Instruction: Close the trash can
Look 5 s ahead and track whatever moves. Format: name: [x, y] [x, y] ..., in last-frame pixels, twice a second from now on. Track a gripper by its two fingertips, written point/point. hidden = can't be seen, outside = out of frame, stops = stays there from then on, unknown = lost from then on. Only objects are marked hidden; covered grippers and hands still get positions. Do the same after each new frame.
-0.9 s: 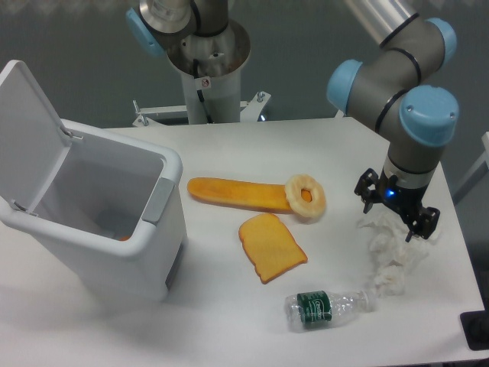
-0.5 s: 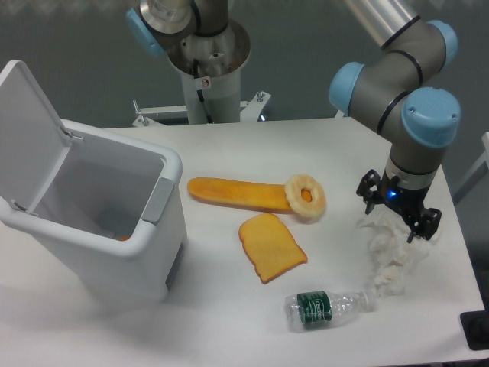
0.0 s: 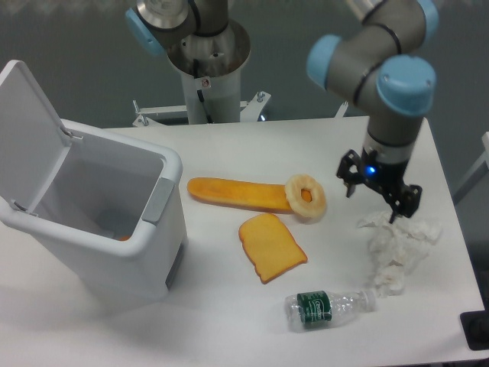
white trash can lid: [26, 138] [26, 138] [26, 138] [26, 138] [26, 138] [26, 138] [26, 138] [33, 142] [50, 155] [71, 170] [81, 179]
gripper: [392, 221]/[353, 196] [335, 196]/[290, 178] [253, 175]/[208, 158] [203, 124]/[158, 108] [122, 116]/[79, 95] [90, 112]/[43, 87] [78, 112]/[27, 86] [94, 131]/[37, 106] [125, 131]/[66, 110] [161, 161]/[102, 143] [180, 186]/[123, 170]

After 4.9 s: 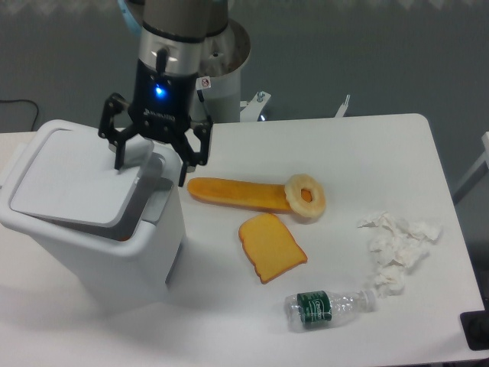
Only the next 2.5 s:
white trash can lid: [80, 178] [83, 183] [86, 187] stops
gripper: [178, 183]/[120, 167] [191, 199]/[135, 185] [202, 207]/[147, 195] [207, 199]/[147, 189] [343, 194]/[286, 187] [416, 200]/[368, 184]

